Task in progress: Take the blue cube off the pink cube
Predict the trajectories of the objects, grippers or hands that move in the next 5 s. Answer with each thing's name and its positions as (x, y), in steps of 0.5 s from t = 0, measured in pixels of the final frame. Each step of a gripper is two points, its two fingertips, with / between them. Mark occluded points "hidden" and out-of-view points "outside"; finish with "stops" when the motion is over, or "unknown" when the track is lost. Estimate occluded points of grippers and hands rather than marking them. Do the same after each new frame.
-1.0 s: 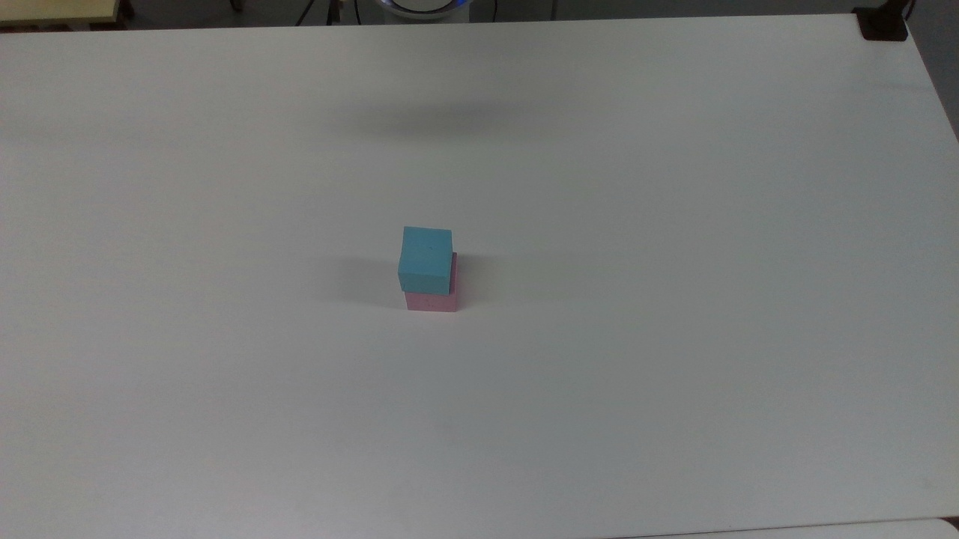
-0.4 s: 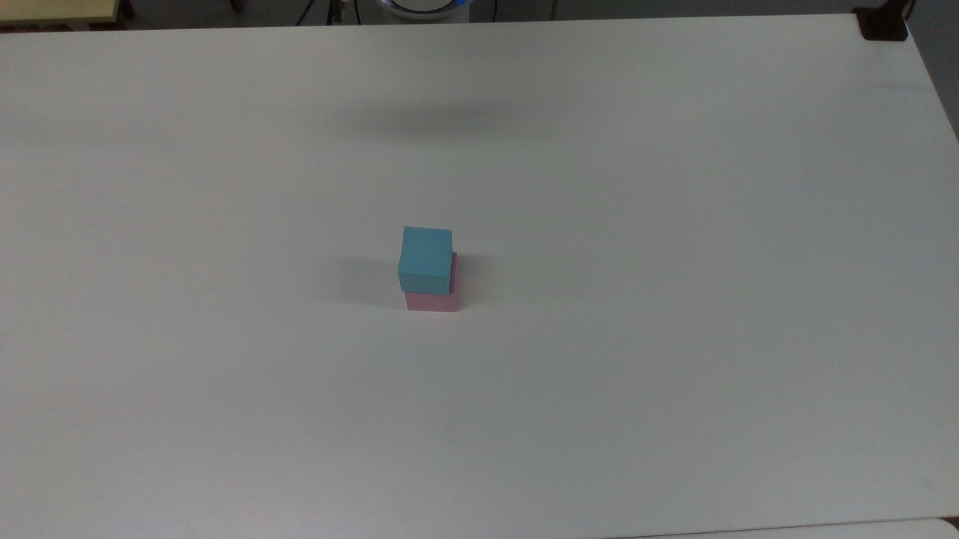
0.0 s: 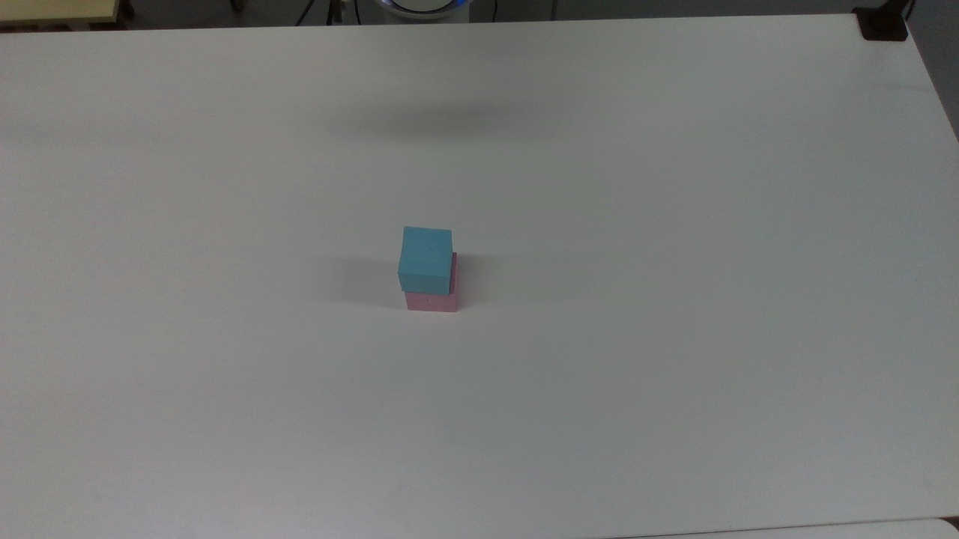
blue cube: (426, 260) (426, 260) (426, 260) (426, 260) (426, 260) (426, 260) (426, 262) (363, 240) (238, 212) (209, 214) (219, 237)
gripper: (247, 5)/(334, 17) (248, 7)/(335, 19) (271, 76)/(355, 78) (333, 150)/(412, 156) (386, 219)/(458, 229) (393, 244)/(461, 254) (404, 251)/(449, 258) (356, 231)/(403, 240) (208, 204)/(257, 209) (185, 209)/(229, 213) (198, 234)/(237, 237)

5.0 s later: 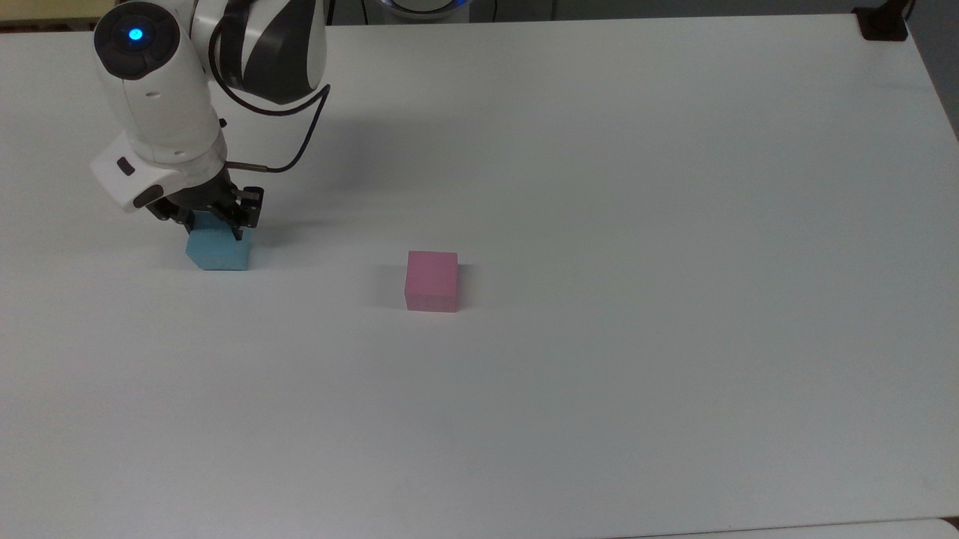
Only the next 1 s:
gripper: (198, 234)/(238, 237) (170, 223)/(240, 230) (172, 70)/(254, 81)

